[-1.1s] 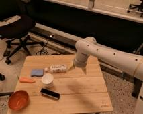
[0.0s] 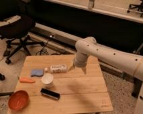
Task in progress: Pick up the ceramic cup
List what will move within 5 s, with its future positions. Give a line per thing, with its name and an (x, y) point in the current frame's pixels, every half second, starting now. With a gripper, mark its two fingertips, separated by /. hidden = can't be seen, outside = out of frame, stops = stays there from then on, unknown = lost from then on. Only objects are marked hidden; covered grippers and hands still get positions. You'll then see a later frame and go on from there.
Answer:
white cup: (48, 80) (48, 80) (48, 80) (48, 80) (48, 80) (48, 80) (47, 80) (48, 81) (48, 83) (48, 85) (50, 85)
black eraser with white stripes: (50, 94) (50, 94) (50, 94) (50, 94) (50, 94) (50, 94) (50, 94) (50, 96) (48, 100) stops
robot's right gripper: (82, 73)/(67, 71) (82, 73)/(67, 71) (82, 72)/(66, 70) (76, 69)/(59, 70) (63, 66)/(46, 71) (59, 69)/(43, 74) (62, 71)/(47, 75) (63, 72)/(49, 75) (64, 72)/(50, 77) (63, 73)/(48, 78) (60, 75)/(46, 80)

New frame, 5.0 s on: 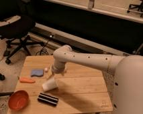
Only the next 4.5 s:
white cup: (50, 85) (51, 87) (51, 88) (51, 88) (51, 88) (49, 88) (44, 88) (45, 85) (60, 75) (68, 71)
robot's right gripper: (60, 75)/(46, 80) (56, 80)/(44, 82) (63, 80)/(52, 82) (67, 81)/(56, 82) (61, 83)/(50, 85) (52, 86)/(45, 88) (47, 88)/(46, 88) (46, 85)/(45, 85) (58, 75)/(57, 75) (64, 73)/(63, 73)

